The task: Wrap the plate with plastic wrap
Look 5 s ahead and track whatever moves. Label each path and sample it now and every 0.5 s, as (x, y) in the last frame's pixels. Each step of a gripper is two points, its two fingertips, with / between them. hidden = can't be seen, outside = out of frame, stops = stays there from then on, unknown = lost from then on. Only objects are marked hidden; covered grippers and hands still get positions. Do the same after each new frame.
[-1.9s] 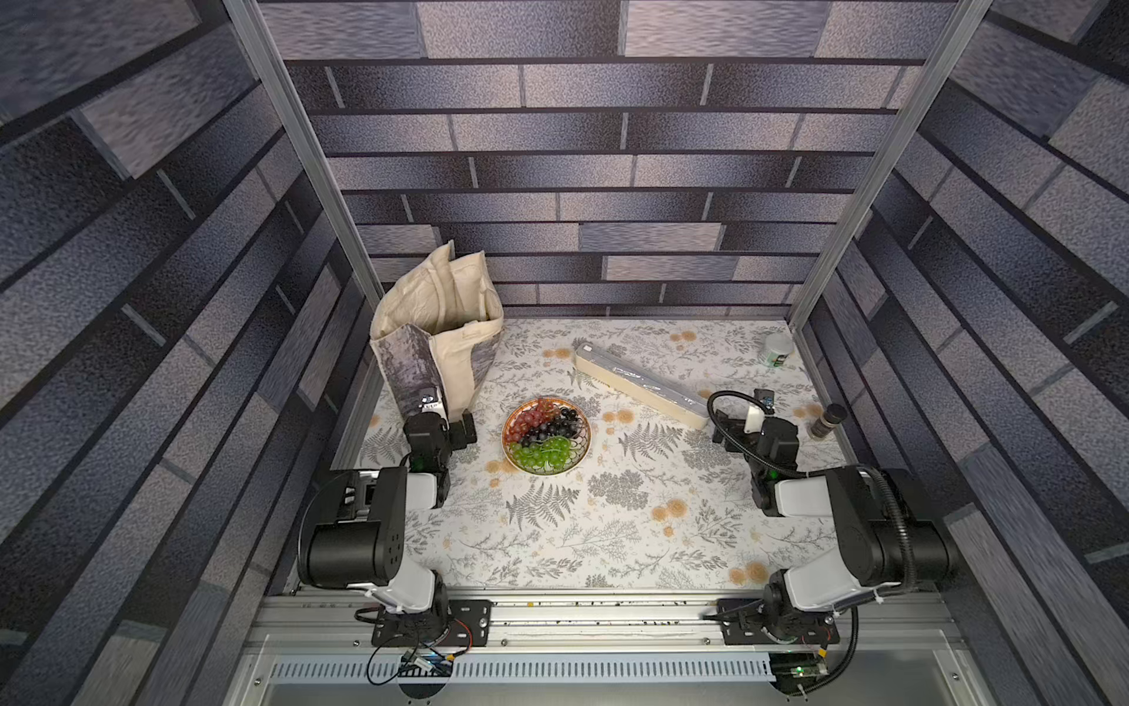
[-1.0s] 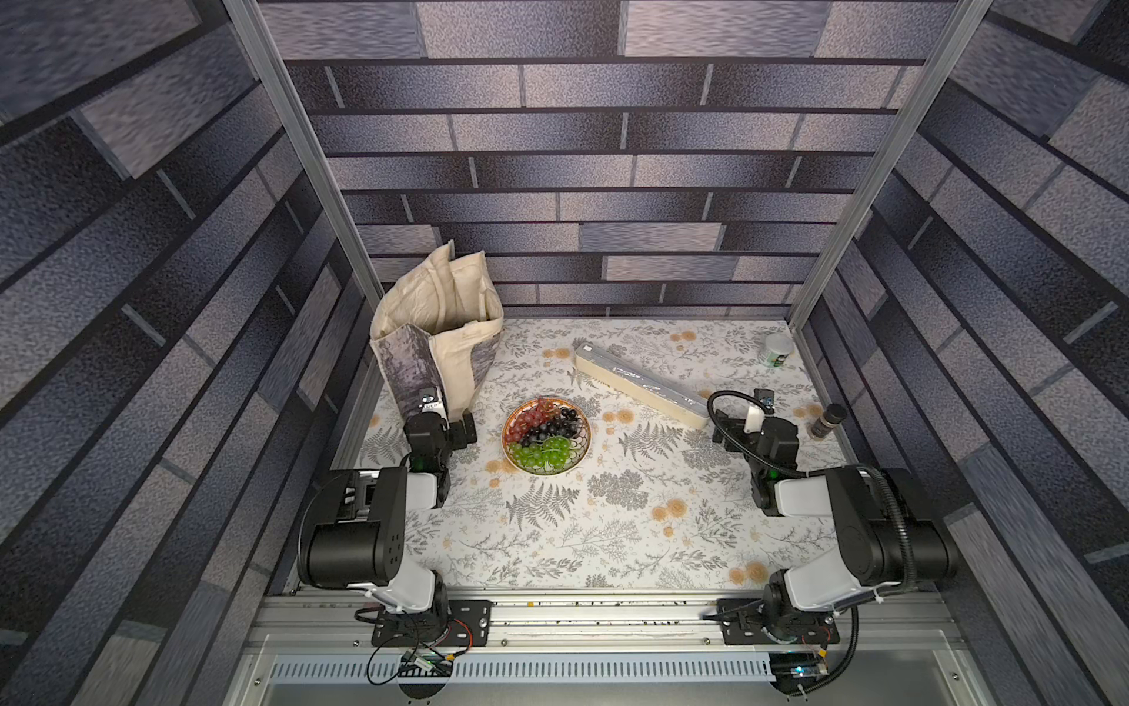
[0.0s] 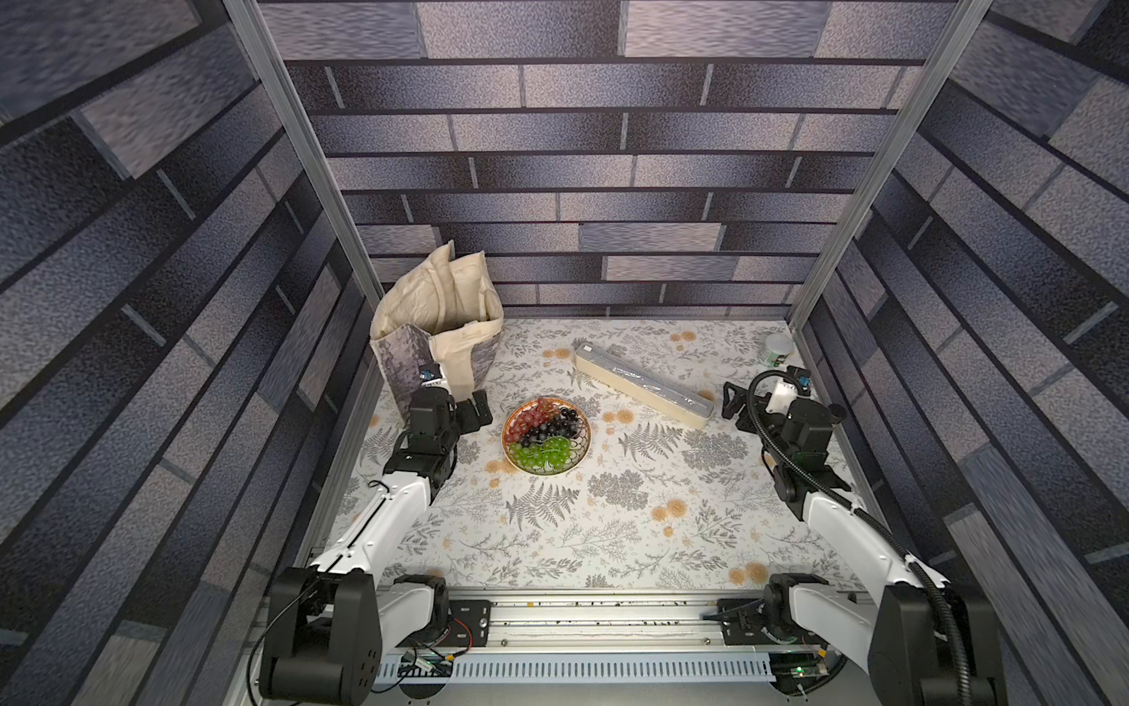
plate of grapes: (547, 436) (547, 436) (564, 440) (598, 450) (624, 459) stops
robot's left gripper: (444, 404)/(485, 393) (481, 435)/(516, 418) (511, 416)/(539, 400) (570, 428)/(603, 421) (553, 388)/(588, 382) (565, 339)/(599, 335) (578, 348)/(610, 343) (576, 359)/(609, 358) (572, 379)/(606, 379) (553, 328)/(586, 325) (573, 330)/(603, 329)
robot's right gripper: (725, 385)/(763, 395) (697, 406)/(726, 421) (699, 406)/(725, 425) (705, 408)/(730, 428) (701, 412)/(723, 436) (698, 405)/(717, 432) (695, 392)/(712, 418) (694, 385)/(710, 411) (679, 381)/(698, 403) stops

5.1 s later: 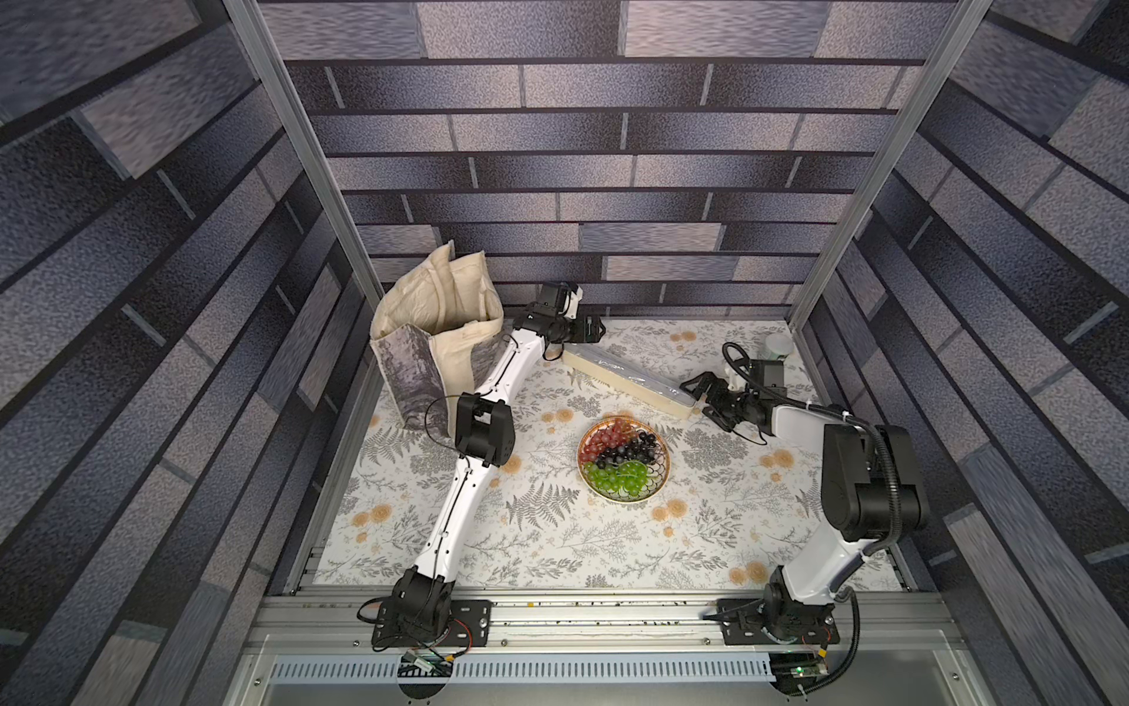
plastic wrap dispenser box: (632, 379) (629, 387) (627, 395) stops
robot's left gripper: (574, 332)/(604, 330) (574, 355)/(604, 357) (564, 380)/(595, 384) (530, 373)/(566, 369) (522, 412)/(558, 396) (524, 412)/(558, 395) (526, 404)/(564, 396) (550, 385)/(583, 408) (586, 370)/(612, 399) (587, 367)/(612, 396) (579, 368)/(603, 399)
robot's right gripper: (682, 386)/(703, 409) (681, 387)/(702, 410) (679, 383)/(700, 404) (690, 380)/(711, 397) (677, 407)/(686, 421) (675, 403)/(679, 411) (680, 392)/(680, 392) (681, 381)/(681, 382) stops

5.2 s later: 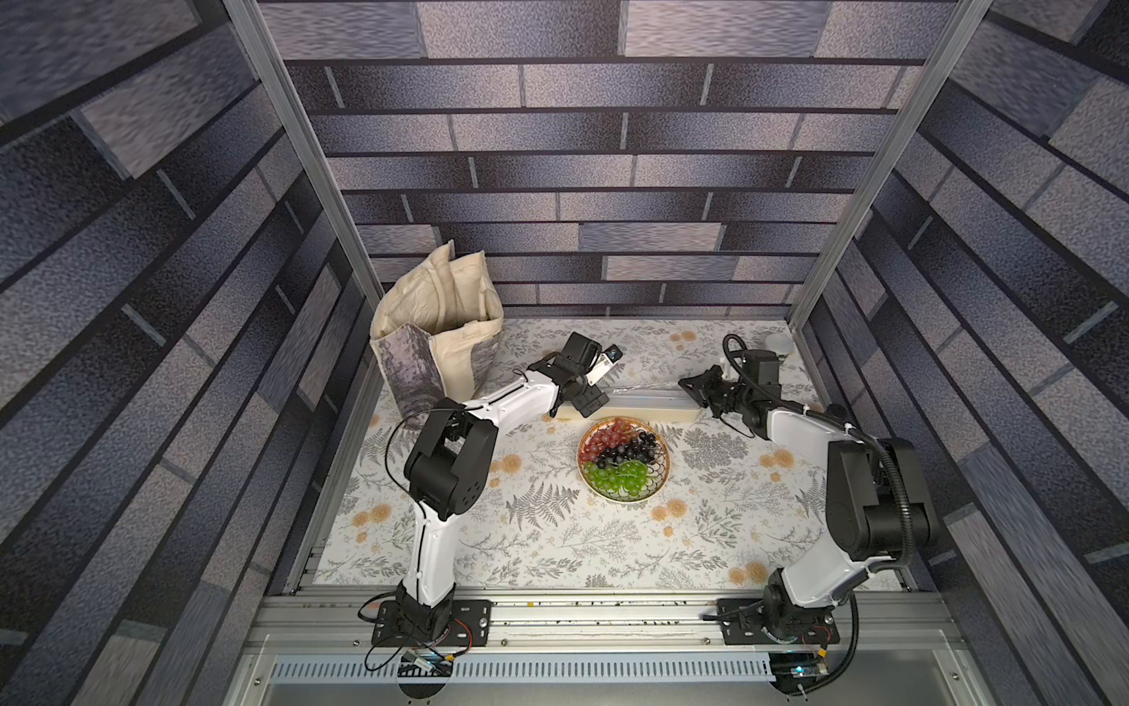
plastic wrap dispenser box: (623, 402) (623, 403) (623, 404) (624, 406) (626, 397) (628, 382) (630, 375) stops
clear plastic wrap sheet: (626, 394) (626, 393) (626, 392) (626, 387) (627, 379) (629, 364) (630, 355) (631, 352) stops
robot's left gripper: (572, 367)/(596, 398) (568, 376)/(583, 398) (567, 389)/(572, 398) (572, 383)/(572, 384) (571, 380)/(571, 381) (570, 364)/(570, 365) (572, 351)/(572, 352) (572, 343)/(573, 344) (573, 338)/(573, 339) stops
robot's right gripper: (681, 381)/(682, 382) (681, 381)/(682, 382) (682, 379)/(682, 379) (682, 372)/(682, 372) (682, 365)/(683, 365) (687, 343)/(687, 343) (691, 327)/(691, 328) (693, 322)/(693, 323) stops

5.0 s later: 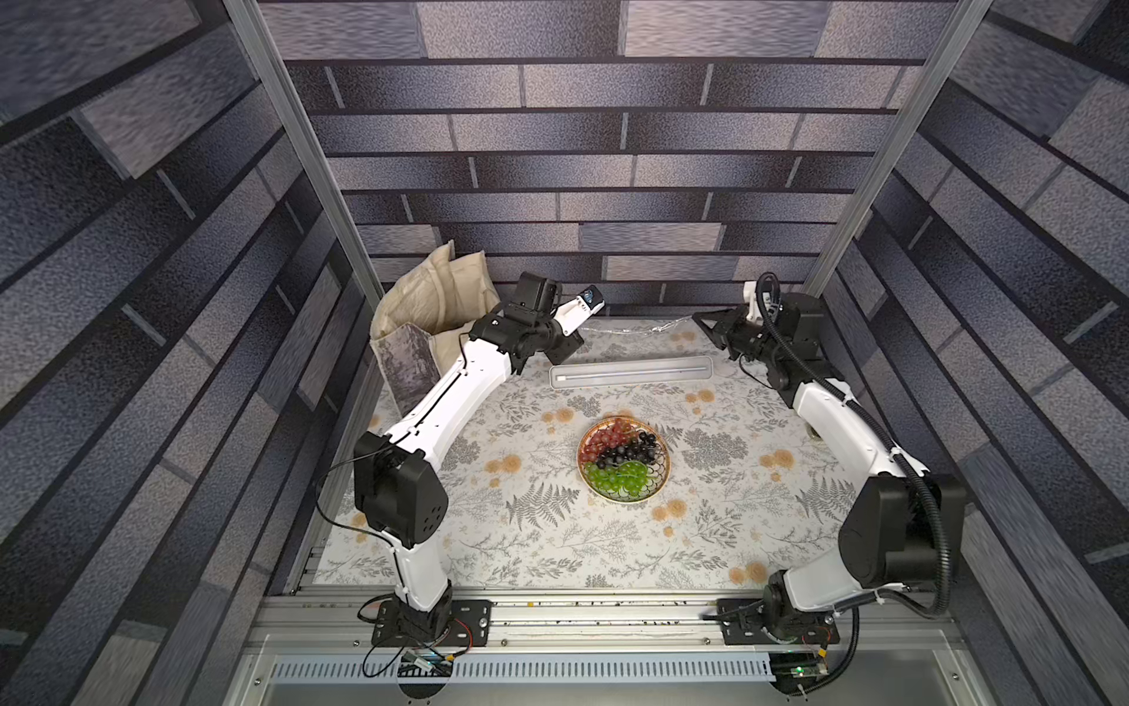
robot's right gripper: (696, 315)/(696, 315) (697, 314)/(697, 315) (699, 311)/(699, 311) (699, 310)/(700, 310) (700, 309)/(700, 309) (701, 308)/(701, 308) (701, 308)/(702, 308) (704, 307)/(704, 308) (705, 306)/(705, 306) (708, 300)/(708, 301) (709, 294)/(710, 295)

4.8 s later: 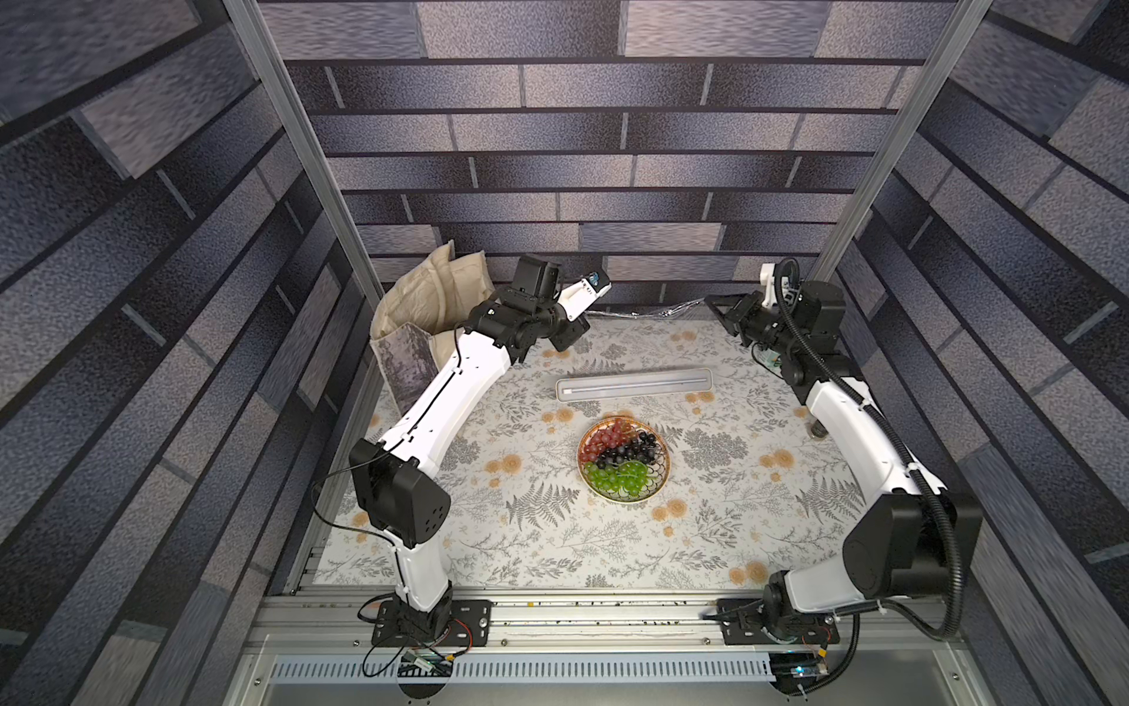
clear plastic wrap sheet: (639, 342) (639, 342) (639, 342) (639, 339) (640, 339) (641, 339) (643, 339) (645, 340) (638, 345) (632, 352) (631, 374)
robot's left gripper: (580, 315)/(581, 315) (580, 306)/(581, 307) (581, 305)/(581, 306) (581, 299)/(582, 299) (581, 298)/(582, 299) (582, 293)/(583, 294) (586, 295)/(586, 296) (584, 295)/(585, 296) (582, 293)/(583, 294) (576, 296)/(577, 297) (584, 376)/(584, 377)
robot's right gripper: (708, 298)/(709, 298) (710, 292)/(710, 292) (712, 287)/(712, 288) (713, 284)/(713, 284) (714, 280)/(715, 280) (716, 277)/(716, 277) (718, 274)/(718, 275) (719, 274)/(719, 274) (717, 279)/(717, 280) (709, 288)/(709, 288) (711, 343)/(711, 344)

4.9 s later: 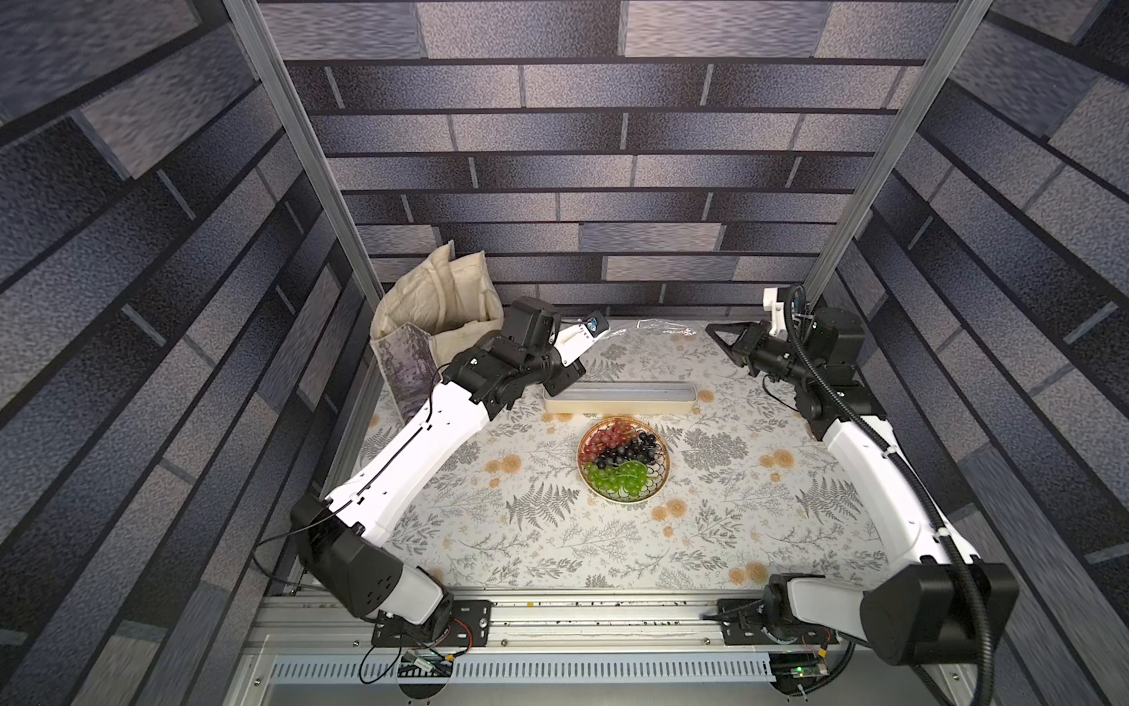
clear plastic wrap sheet: (630, 358) (634, 427) (632, 454) (632, 459) (630, 457) (626, 454) stops
robot's left gripper: (579, 354)/(580, 355) (583, 465)/(583, 466) (576, 508)/(577, 509) (574, 516)/(575, 517) (572, 507)/(573, 508) (574, 493)/(576, 494) (560, 476)/(573, 483) (543, 469)/(575, 469) (572, 482)/(603, 476) (587, 488)/(616, 480) (563, 473)/(591, 461)
robot's right gripper: (709, 327)/(709, 328) (708, 439)/(708, 439) (707, 514)/(707, 514) (699, 517)/(699, 518) (689, 501)/(689, 502) (681, 484)/(681, 484) (673, 468)/(679, 479) (669, 454)/(688, 482) (639, 455)/(657, 484) (632, 451)/(648, 480) (639, 450)/(663, 478)

